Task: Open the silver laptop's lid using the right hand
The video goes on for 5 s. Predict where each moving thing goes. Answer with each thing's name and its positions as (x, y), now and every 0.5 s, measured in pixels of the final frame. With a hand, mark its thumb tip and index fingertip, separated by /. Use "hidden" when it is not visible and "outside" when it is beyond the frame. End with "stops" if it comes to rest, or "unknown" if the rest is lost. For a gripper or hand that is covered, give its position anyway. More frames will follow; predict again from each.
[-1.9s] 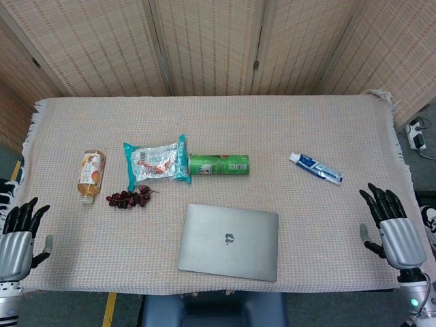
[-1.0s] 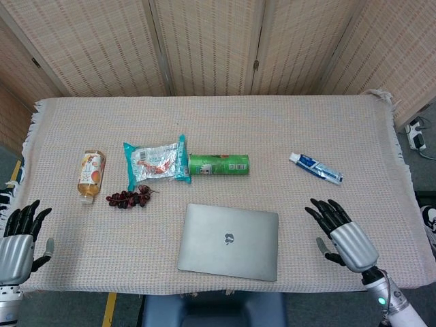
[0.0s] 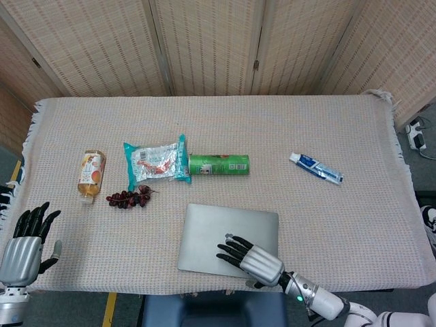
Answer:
silver laptop: (229, 241) (229, 241) (230, 232) (231, 229) (231, 227) (230, 226) (229, 224) (227, 220) (225, 213) (223, 206) (220, 204)
left robot hand: (59, 240)/(60, 211) (58, 242)/(59, 213) (59, 242)/(61, 213) (58, 243)/(59, 213) (56, 243)/(58, 214) (55, 243)/(56, 215) (55, 244)/(56, 215) (55, 244)/(56, 215) (74, 244)/(79, 216) (115, 251)/(127, 227) (149, 248)/(168, 227)
right robot hand: (247, 283)/(217, 255) (245, 280)/(215, 254) (252, 266)/(225, 237) (246, 264)/(219, 236) (240, 261)/(212, 234) (236, 259)/(208, 232) (232, 258)/(203, 232) (228, 253)/(201, 232) (224, 244)/(198, 227) (221, 229)/(195, 212) (216, 222)/(189, 204)

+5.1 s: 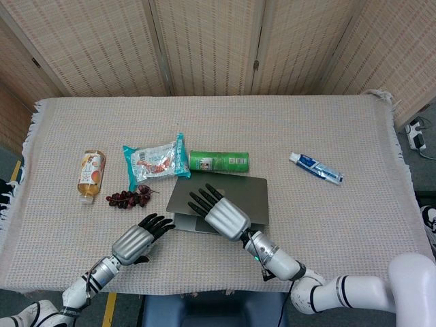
silver laptop: (220, 204) (219, 202) (219, 200) (220, 199) (221, 200) (222, 191) (222, 183) (222, 179) stops
left robot hand: (155, 247)/(175, 226) (173, 243)/(191, 224) (174, 241)/(192, 223) (174, 241)/(192, 223) (175, 243)/(193, 225) (176, 244)/(193, 227) (175, 245)/(193, 228) (174, 245)/(192, 229) (171, 243)/(189, 225) (152, 231)/(168, 209) (106, 221)/(117, 195)
right robot hand: (215, 221)/(188, 203) (215, 219)/(188, 202) (216, 218)/(189, 202) (217, 216)/(191, 198) (221, 185)/(200, 163) (227, 156)/(210, 132) (235, 137)/(222, 112) (247, 131)/(237, 105) (262, 139)/(250, 109) (294, 166)/(280, 134) (338, 203)/(328, 170)

